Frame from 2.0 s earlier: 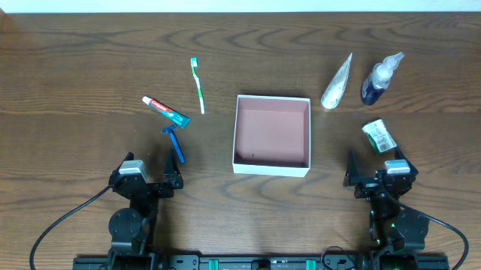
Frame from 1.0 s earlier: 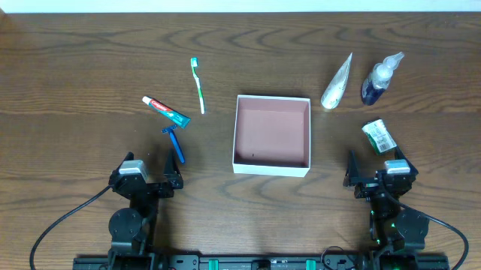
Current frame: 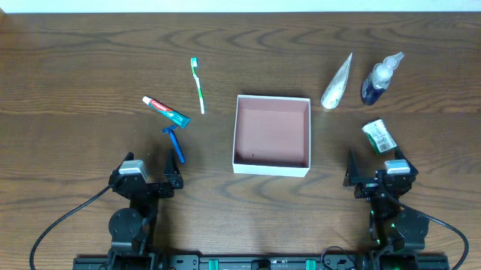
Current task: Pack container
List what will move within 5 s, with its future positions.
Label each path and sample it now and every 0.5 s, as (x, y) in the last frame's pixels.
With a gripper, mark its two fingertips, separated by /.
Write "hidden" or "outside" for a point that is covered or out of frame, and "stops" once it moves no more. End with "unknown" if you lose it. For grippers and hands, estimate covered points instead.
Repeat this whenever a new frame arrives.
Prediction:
right gripper: (351, 150)/(397, 147) (351, 150)/(397, 147) (351, 150)/(397, 147) (351, 148)/(397, 144) (349, 137)/(397, 126) (335, 88)/(380, 72) (325, 73)/(366, 65) (325, 70)/(362, 67) (333, 70)/(357, 70) (341, 70)/(352, 71) (345, 71)/(354, 73)

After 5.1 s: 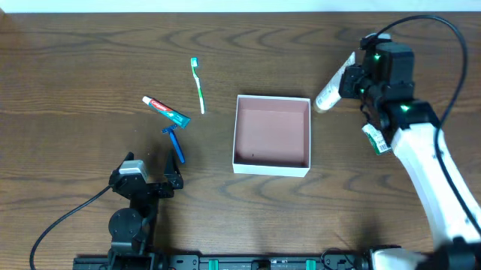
white cream tube: (334, 86) (339, 79) (283, 95) (258, 100) (253, 98) (250, 97) (248, 98) stops
right gripper: (346, 71)/(354, 73) (355, 69)/(363, 70) (297, 81)/(305, 81) (262, 89)/(270, 89) (251, 92)/(260, 90) (247, 91)/(256, 90) (244, 90)/(253, 88) (241, 87)/(251, 86) (242, 90)/(257, 88) (245, 94)/(262, 91) (245, 96)/(262, 91)

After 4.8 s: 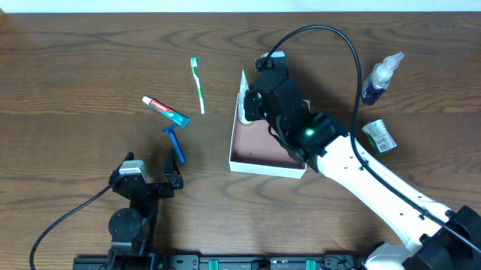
right gripper: (245, 94)/(262, 92) (244, 97)/(261, 91) (243, 100)/(259, 90) (242, 102)/(256, 90) (240, 102)/(254, 89) (284, 95)/(292, 76) (361, 108)/(376, 85) (378, 117)/(395, 96) (370, 124)/(393, 122) (363, 128)/(392, 127) (359, 131)/(389, 130)

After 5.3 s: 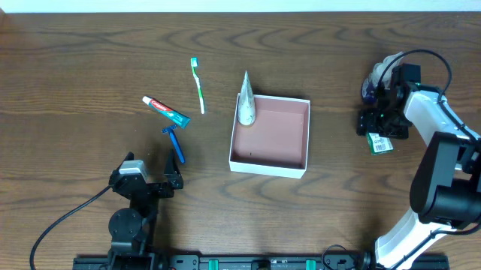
green and white soap packet: (378, 137) (371, 137) (364, 136) (333, 128) (309, 122) (288, 121) (273, 127) (258, 133) (248, 138) stops
right gripper: (361, 132)/(387, 130) (357, 132)/(381, 133) (353, 132)/(374, 135) (324, 125)/(337, 114) (300, 122)/(316, 109) (280, 122)/(297, 110) (265, 130)/(282, 120) (249, 138)/(266, 130) (239, 143)/(257, 138) stops

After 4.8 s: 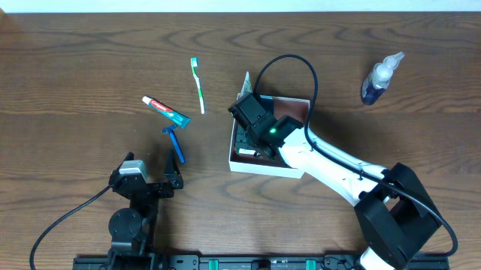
blue soap pump bottle: (379, 80) (379, 80) (379, 80) (379, 80) (379, 80) (379, 80) (379, 80) (377, 83) (357, 86) (319, 87) (293, 91)
right gripper: (238, 144)/(256, 140) (236, 143)/(260, 140) (248, 144)/(258, 124) (322, 105)/(335, 82) (376, 73)/(393, 52) (380, 67)/(397, 52) (375, 73)/(393, 65) (375, 73)/(389, 70) (356, 72)/(369, 69) (317, 64)/(327, 57) (288, 67)/(299, 58)

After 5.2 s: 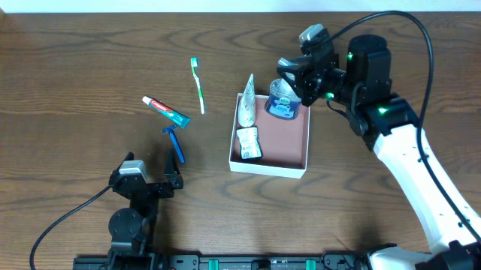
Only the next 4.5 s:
blue soap pump bottle: (285, 94) (279, 102) (273, 105) (273, 106) (274, 106) (273, 106) (272, 107) (275, 110) stops
right gripper: (278, 70)/(291, 62) (270, 78)/(281, 69) (263, 85)/(273, 76) (262, 88)/(272, 79) (261, 90)/(271, 81) (259, 91)/(270, 81) (255, 91)/(270, 80) (255, 92)/(271, 78) (266, 90)/(286, 76) (283, 88)/(308, 73)

